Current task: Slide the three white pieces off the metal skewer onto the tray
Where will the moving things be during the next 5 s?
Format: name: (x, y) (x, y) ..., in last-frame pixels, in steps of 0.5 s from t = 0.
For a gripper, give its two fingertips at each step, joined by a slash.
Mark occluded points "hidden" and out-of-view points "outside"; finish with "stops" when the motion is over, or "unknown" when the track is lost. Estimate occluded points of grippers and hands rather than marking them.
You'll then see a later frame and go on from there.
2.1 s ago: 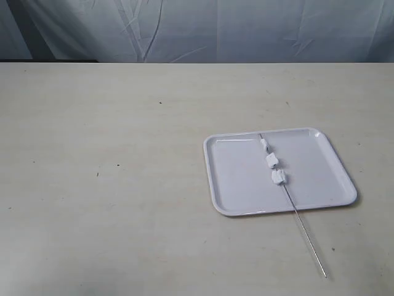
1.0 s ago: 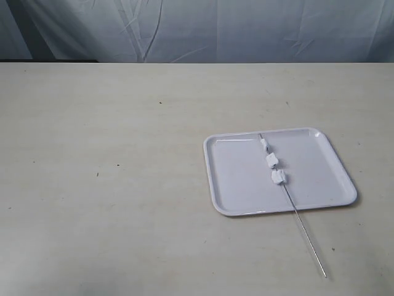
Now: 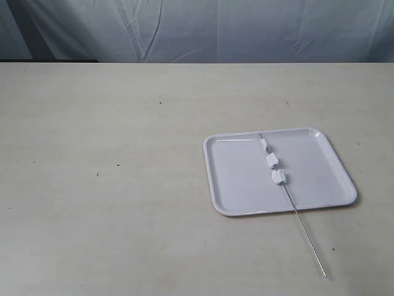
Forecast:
metal skewer: (293, 205) (293, 205) (293, 205) (293, 205) (293, 205) (293, 205) (293, 205) (293, 205) (294, 205) (295, 205) (294, 196)
small white piece: (265, 145) (265, 145) (265, 145) (265, 145) (265, 145) (265, 145) (265, 145) (265, 145) (265, 145) (266, 144) (264, 133)
small white piece: (272, 160) (272, 160) (272, 160) (272, 160) (272, 160) (272, 160) (272, 160) (272, 160) (273, 160) (274, 160) (272, 149)
small white piece: (279, 177) (279, 177) (279, 177) (279, 177) (279, 177) (279, 177) (279, 177) (279, 177) (279, 177) (281, 176) (280, 167)
robot's left gripper: outside outside outside (88, 129)/(88, 129) (114, 123)/(114, 123) (133, 164)/(150, 163) (191, 157)/(209, 158) (205, 139)/(224, 139) stops
robot's right gripper: outside outside outside (372, 91)/(372, 91) (336, 166)/(342, 166) (317, 213)/(333, 212) (286, 231)/(309, 229) (286, 226)/(308, 223) (290, 237)/(313, 234) (299, 236)/(303, 235) (294, 234)/(295, 233)

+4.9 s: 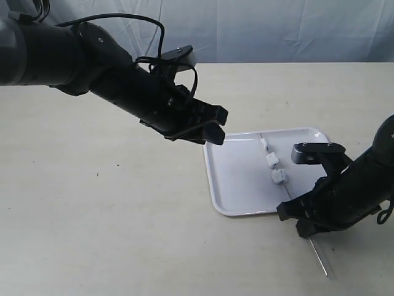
metal skewer: (294, 205) (296, 159) (331, 151) (322, 153) (314, 155) (311, 156) stops
small white piece: (265, 144) (262, 87) (298, 75) (288, 76) (277, 77) (273, 77) (274, 76) (274, 76) stops
small white piece: (272, 160) (272, 108) (307, 98) (297, 98) (287, 99) (283, 98) (283, 97) (283, 96) stops
small white piece: (280, 176) (280, 128) (315, 119) (306, 120) (296, 121) (292, 120) (292, 120) stops
robot's left gripper: (206, 140)/(225, 140) (230, 127)/(256, 120) (263, 80)/(290, 65) (270, 96)/(297, 83) (262, 89)/(288, 75) (265, 72)/(291, 56) (263, 81)/(289, 68) (270, 78)/(297, 65) (268, 82)/(292, 71) (270, 76)/(289, 66) (275, 73)/(283, 69)
robot's right gripper: (299, 235)/(300, 235) (301, 194)/(302, 194) (338, 188)/(339, 188) (319, 191)/(320, 191) stops

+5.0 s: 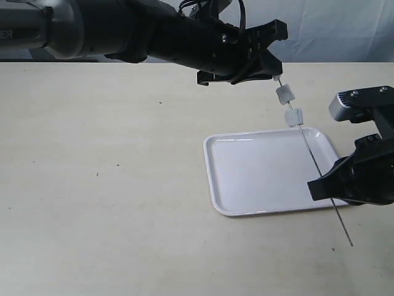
metal skewer: (311, 153) (314, 167) (315, 159) (317, 144) (317, 142) (318, 142) (310, 142) (289, 137) (286, 133) stops
small white piece: (276, 74) (279, 76) (264, 102) (244, 135) (242, 168) (248, 177) stops
small white piece: (285, 94) (291, 105) (297, 97) (302, 85) (303, 83) (303, 84) (297, 81) (279, 72) (278, 67) (276, 68) (281, 67)
small white piece: (294, 117) (299, 131) (303, 124) (307, 112) (308, 110) (308, 111) (302, 110) (282, 102) (280, 99) (279, 99) (282, 98)
robot's left gripper: (275, 73)/(283, 69) (281, 75)/(284, 74) (254, 54)/(256, 53) (239, 126)/(241, 126) (244, 169)/(248, 169) (242, 154)/(263, 154) (257, 98)/(273, 94) (256, 79)/(265, 75) (264, 74)/(273, 69) (272, 69)/(280, 65) (280, 68)/(281, 67)
robot's right gripper: (317, 189)/(318, 189) (317, 203)/(318, 203) (309, 220)/(310, 220) (317, 190)/(318, 190) (318, 191)/(319, 190) (319, 191)/(320, 191) (309, 191)/(310, 190) (285, 188)/(286, 188) (281, 185)/(282, 185) stops

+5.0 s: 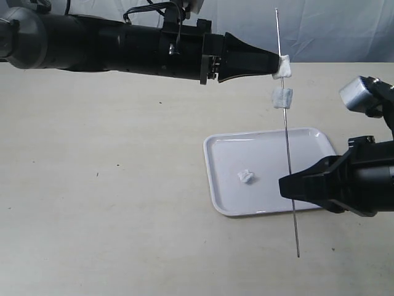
metal skewer: (287, 133) (292, 157) (302, 151) (311, 148) (313, 150) (311, 139) (309, 128) (305, 120) (300, 121) (301, 122) (302, 132)
small white piece: (281, 67) (289, 56) (274, 108) (259, 152) (251, 164) stops
small white piece: (282, 98) (291, 126) (302, 122) (312, 119) (313, 121) (313, 109) (312, 97) (310, 88) (306, 85) (308, 81) (316, 62)
robot's left gripper: (280, 68)/(281, 67) (289, 56)/(289, 55) (274, 28)/(275, 28) (260, 153)/(261, 153) (247, 156)/(267, 159) (249, 90)/(261, 84) (272, 91)/(283, 89) (297, 86)/(310, 86) (307, 84)/(320, 84) (311, 85)/(313, 85) (322, 59)/(324, 58)
robot's right gripper: (279, 186)/(279, 186) (282, 217)/(283, 216) (282, 221)/(282, 221) (297, 210)/(298, 210) (299, 213)/(300, 212) (298, 198)/(299, 198) (294, 192)/(295, 192) (280, 181)/(281, 181) (275, 182)/(275, 182) (274, 182)/(275, 182) (269, 204)/(270, 204)

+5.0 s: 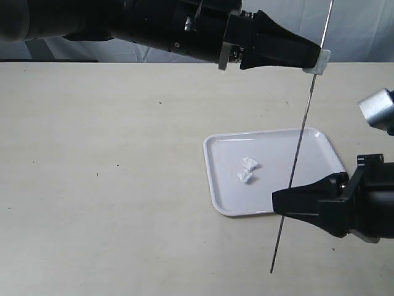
metal skewer: (302, 132) (305, 154) (325, 138) (320, 98) (295, 100) (285, 141) (282, 149) (273, 158) stops
small white piece: (316, 62) (265, 95) (232, 154) (229, 169) (228, 171) stops
robot's left gripper: (322, 59)/(324, 58) (289, 21)/(290, 21) (235, 157)/(236, 157) (223, 166)/(243, 167) (214, 140)/(235, 144) (183, 88)/(207, 97) (142, 97)/(169, 107) (106, 98)/(136, 110) (57, 155)/(84, 164) (36, 177)/(45, 179) (17, 179)/(18, 179)
robot's right gripper: (269, 204)/(270, 204) (270, 251)/(271, 250) (296, 203)/(297, 203) (310, 152)/(311, 152) (286, 150)/(287, 150) (284, 179)/(285, 179) (283, 180)/(285, 180) (280, 179)/(288, 179) (282, 139)/(302, 138) (341, 125)/(341, 125) outside

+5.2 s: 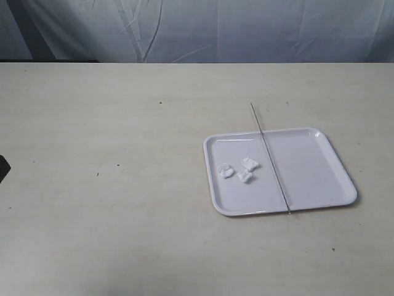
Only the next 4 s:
robot's left gripper: (3, 162)/(3, 162) outside outside outside outside outside outside outside outside

